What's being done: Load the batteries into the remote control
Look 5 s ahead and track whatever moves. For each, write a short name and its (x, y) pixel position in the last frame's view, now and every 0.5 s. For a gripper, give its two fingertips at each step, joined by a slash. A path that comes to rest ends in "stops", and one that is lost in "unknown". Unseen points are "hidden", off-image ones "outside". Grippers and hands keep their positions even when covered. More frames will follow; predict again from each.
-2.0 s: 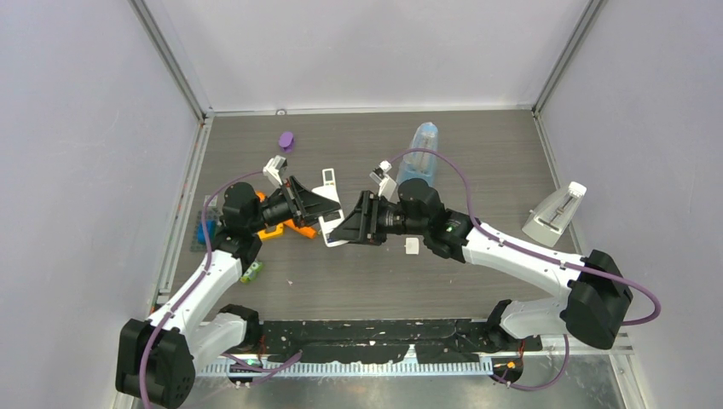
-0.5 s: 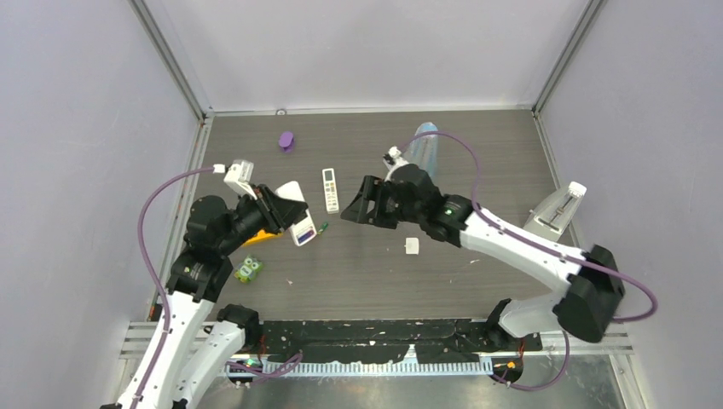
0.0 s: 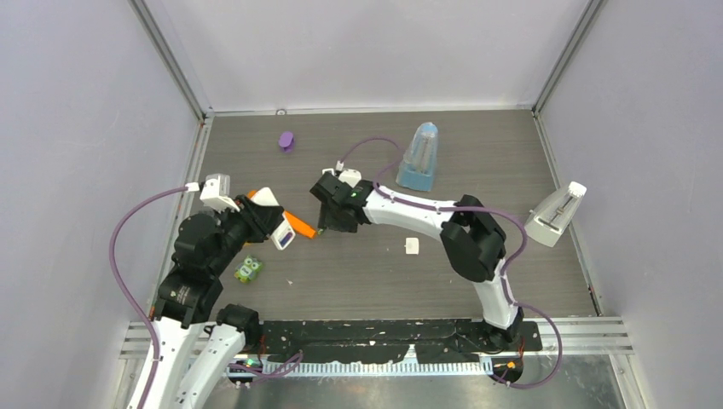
white remote control with battery compartment: (272, 219) (272, 220) (272, 221) (277, 225) (283, 228) (285, 228) (285, 228) (288, 226) (291, 223) (292, 219) (283, 216)
green battery: (323, 228) (323, 228) (328, 231) (359, 246) (379, 258) (377, 262) (373, 261) (373, 261) (373, 261) hidden hidden
robot's left gripper: (276, 207)/(281, 206) (275, 209)/(280, 209) (274, 210)/(279, 209) (277, 212)/(282, 211) (288, 217)/(292, 215) (288, 217)/(292, 215) (287, 217)/(291, 216) (286, 216)/(291, 215) (294, 212)/(298, 211) (293, 210)/(298, 209) (282, 206)/(286, 204)
robot's right gripper: (325, 225)/(342, 228) (322, 225)/(338, 228) (326, 226)/(334, 227) (357, 237)/(360, 238) (393, 259)/(396, 260) (378, 258)/(382, 262) (378, 235)/(396, 243) (393, 192)/(418, 181) (369, 250)/(376, 226) (373, 269)/(372, 250) (370, 263)/(369, 251)

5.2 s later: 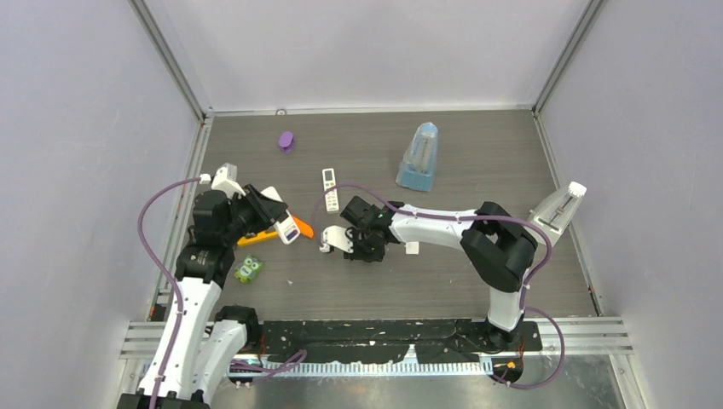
white remote control with battery compartment: (280, 215) (298, 221) (330, 242) (337, 250) (344, 254) (349, 256) (353, 256) stops
green battery: hidden hidden hidden (354, 288) (345, 255) hidden hidden hidden hidden hidden hidden
robot's left gripper: (280, 206)/(284, 204) (298, 211)/(301, 210) (339, 234)/(340, 234) (348, 243)/(349, 243) (355, 248)/(356, 247) (362, 250)/(362, 248) (367, 252)/(367, 250) stops
robot's right gripper: (369, 260)/(368, 254) (357, 240)/(358, 237) (350, 247)/(350, 244) (355, 288)/(354, 284) (342, 256)/(343, 253) (349, 254)/(351, 251) (352, 274)/(353, 270) (353, 272)/(354, 267) (354, 275)/(355, 271) (356, 274)/(356, 270) (363, 278)/(363, 273)

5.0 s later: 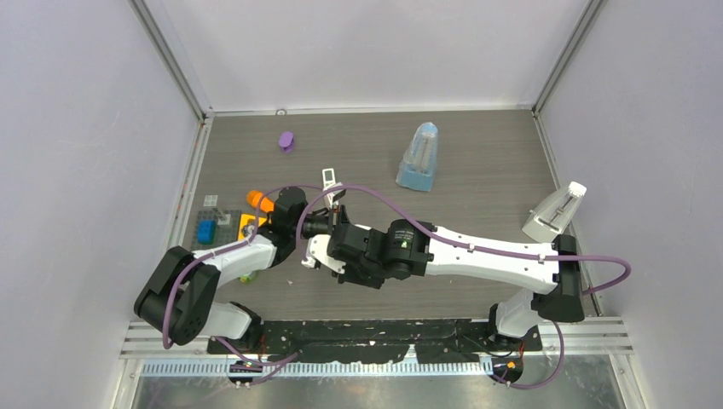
white remote control with battery compartment: (356, 255) (357, 255) hidden (357, 242) (354, 227) (352, 219) stops
robot's left gripper: (370, 250)/(371, 248) (372, 252)/(373, 250) (374, 246)/(375, 244) (373, 234)/(373, 231) (361, 212)/(361, 210) (358, 207)/(357, 204) stops
robot's right gripper: (363, 278)/(363, 273) (357, 275)/(358, 270) (354, 282)/(359, 260) (367, 243)/(389, 227) (368, 226)/(377, 223) (367, 228)/(373, 226) (365, 232)/(372, 229) (363, 234)/(368, 232) (361, 230)/(375, 224) stops

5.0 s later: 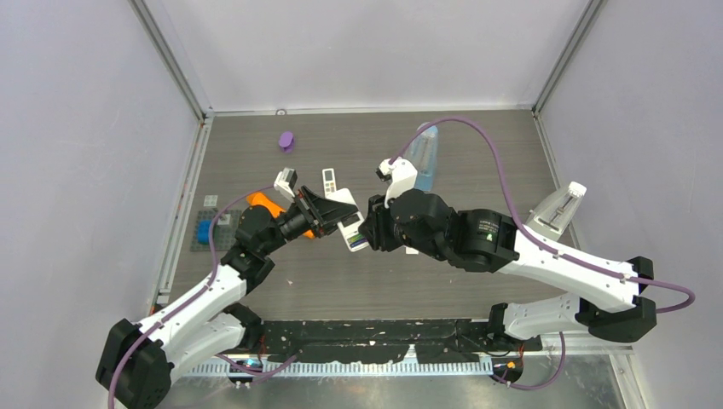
white remote control with battery compartment: (350, 220) (350, 220) (350, 220) (351, 220) (350, 225) (347, 230) (345, 232) (345, 231) (341, 230) stops
robot's left gripper: (356, 209)/(356, 206) (356, 209)/(355, 206) (356, 209)/(355, 206) (356, 209)/(355, 206) (355, 213)/(355, 210) (355, 217)/(355, 213) (352, 220)/(353, 219) (351, 220)/(352, 219) (347, 219)/(349, 216) (341, 218)/(344, 212) (340, 225)/(342, 221)
robot's right gripper: (360, 228)/(370, 224) (360, 231)/(369, 227) (363, 231)/(367, 229) (365, 231)/(365, 231) (362, 235)/(363, 235) (350, 242)/(350, 242) (354, 244)/(377, 231) (345, 250)/(373, 232) (329, 257)/(360, 234) (338, 255)/(358, 239) (343, 265)/(356, 241)

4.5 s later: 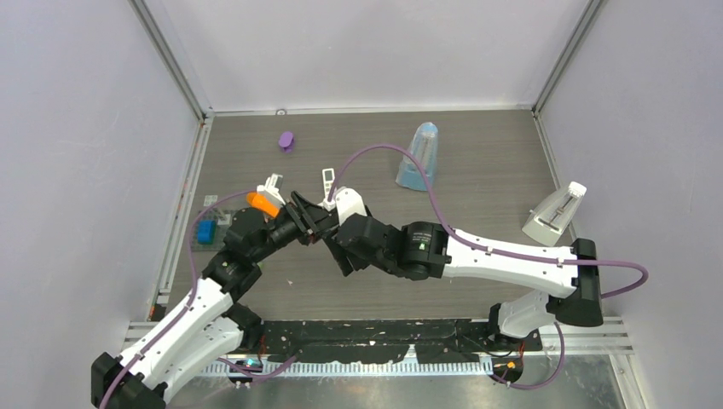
white remote control with battery compartment: (338, 229) (337, 229) (337, 229) (332, 225) (322, 223) (317, 224) (316, 224) (315, 224) (315, 224) (315, 224) (324, 233)
robot's left gripper: (341, 219)/(345, 213) (340, 224)/(342, 220) (344, 233)/(345, 232) (333, 223)/(334, 221) (325, 225)/(327, 223) (319, 223)/(321, 221) (317, 222)/(319, 220) (317, 223)/(319, 221) (317, 222)/(319, 220) (317, 223)/(319, 221) (327, 232)/(329, 230)
robot's right gripper: (337, 255)/(357, 238) (343, 264)/(356, 242) (346, 260)/(358, 237) (378, 242)/(407, 222) (402, 251)/(431, 237) (413, 259)/(424, 234) (412, 256)/(418, 234) (412, 256)/(417, 235) (412, 257)/(416, 239) (411, 256)/(414, 240) (381, 252)/(384, 233)

